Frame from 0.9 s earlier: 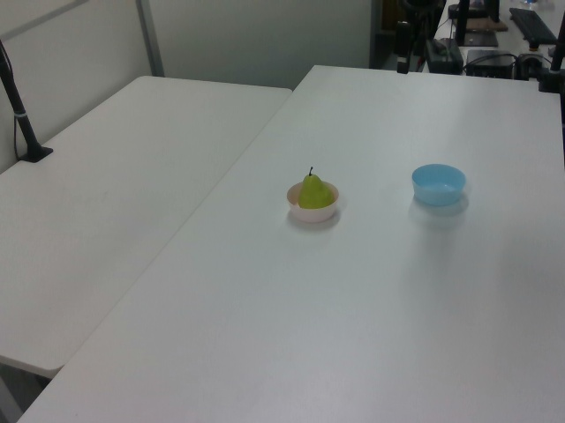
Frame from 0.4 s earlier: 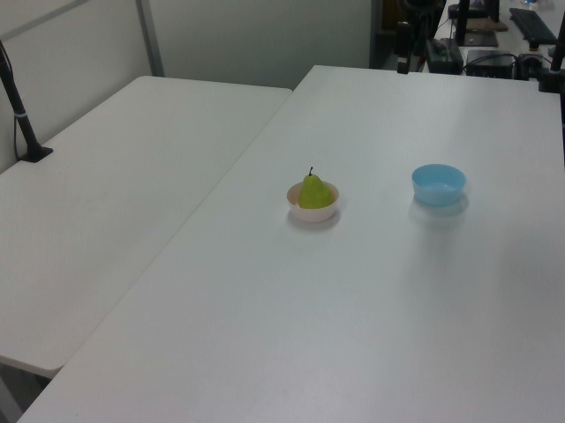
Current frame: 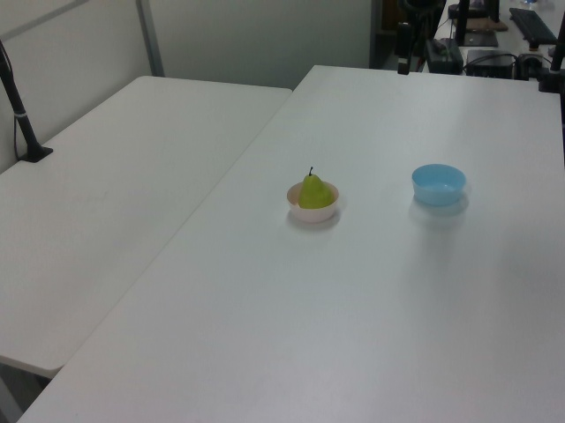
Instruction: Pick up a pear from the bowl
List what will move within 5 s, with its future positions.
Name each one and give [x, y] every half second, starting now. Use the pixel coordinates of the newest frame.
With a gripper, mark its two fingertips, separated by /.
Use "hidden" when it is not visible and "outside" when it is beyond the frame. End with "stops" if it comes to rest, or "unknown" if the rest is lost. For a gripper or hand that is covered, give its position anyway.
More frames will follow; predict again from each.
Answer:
green pear: [314, 194] [314, 194] [314, 194] [314, 194] [314, 194] [314, 194] [314, 194] [314, 194] [312, 193] [312, 175] [319, 140]
gripper: [418, 57]/[404, 74] [408, 62]/[397, 79] [387, 85]/[377, 102] [365, 109]/[355, 128] [344, 137]/[335, 156] [330, 164]/[321, 185] [323, 178]/[315, 198] [323, 186]/[316, 204] [318, 188]/[312, 201] [316, 175]/[311, 188] [325, 135]/[318, 147]

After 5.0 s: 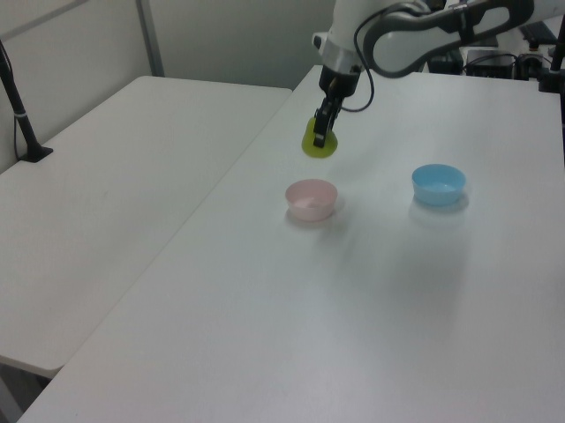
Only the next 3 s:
green pear: [319, 139] [330, 119] [336, 123] [331, 143] [330, 151] stops
gripper: [325, 134]/[318, 146] [338, 113]/[330, 124] [344, 117]/[336, 128] [338, 137]/[330, 148] [337, 142]/[328, 156] [339, 119]/[326, 137] [363, 100]/[351, 117]

